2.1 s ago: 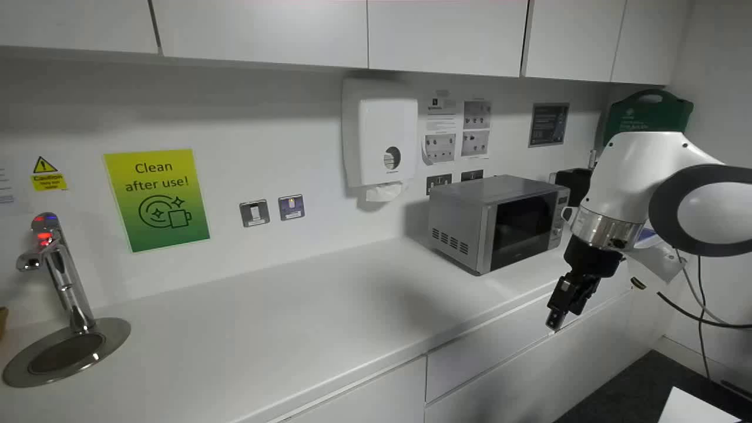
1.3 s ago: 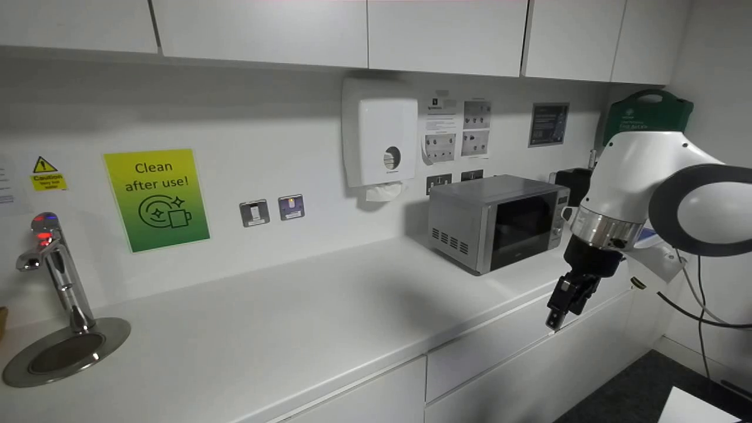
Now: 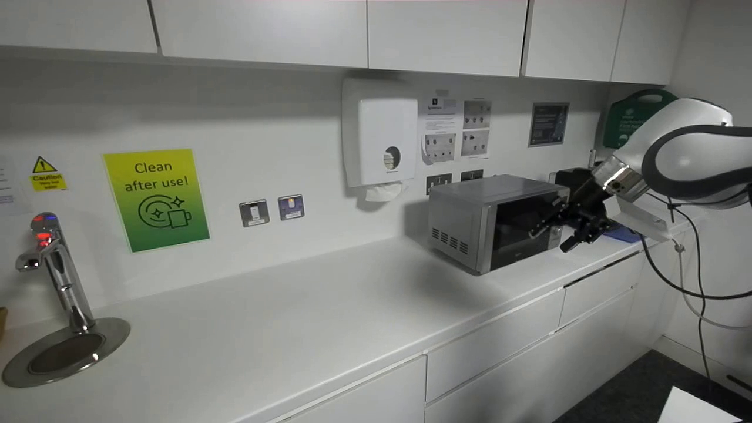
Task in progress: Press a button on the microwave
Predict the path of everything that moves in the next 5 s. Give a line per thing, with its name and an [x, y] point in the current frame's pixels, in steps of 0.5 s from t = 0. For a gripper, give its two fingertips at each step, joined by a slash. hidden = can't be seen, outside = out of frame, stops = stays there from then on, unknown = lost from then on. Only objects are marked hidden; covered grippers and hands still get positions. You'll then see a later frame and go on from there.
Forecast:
gripper: [561, 250]/[532, 239] [561, 240]/[532, 225] [561, 240]/[532, 225] [589, 232]/[563, 210] [605, 210]/[585, 185] [597, 217]/[579, 193] [593, 221]/[575, 197] [593, 222]/[575, 198] [599, 218]/[588, 193] [599, 213]/[592, 189] [584, 222]/[576, 199]

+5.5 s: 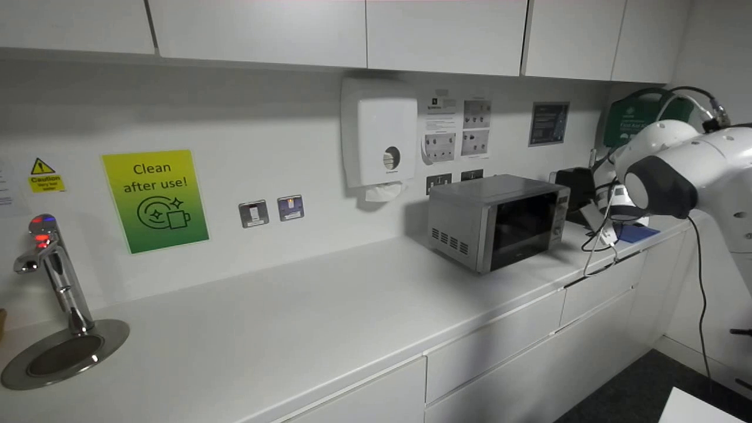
gripper: [589, 234]/[575, 214] [589, 218]/[577, 198] [583, 225]/[572, 204] [574, 223]/[568, 212] [572, 221]/[569, 214] [572, 221]/[569, 214] [571, 222]/[566, 212] [567, 216]/[567, 216] [565, 222]/[565, 222] stops

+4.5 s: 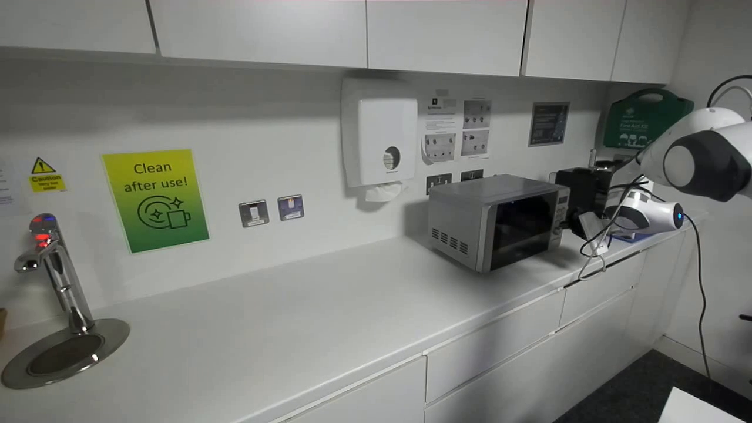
gripper: [561, 227]/[561, 227] [560, 225]/[560, 225] [559, 224]/[559, 224] [558, 226]/[558, 226] [558, 226]/[558, 226] [559, 225]/[559, 225] [559, 231]/[559, 231] [569, 237]/[569, 237] [574, 267]/[574, 267] [588, 295]/[588, 295] [593, 275]/[593, 275]

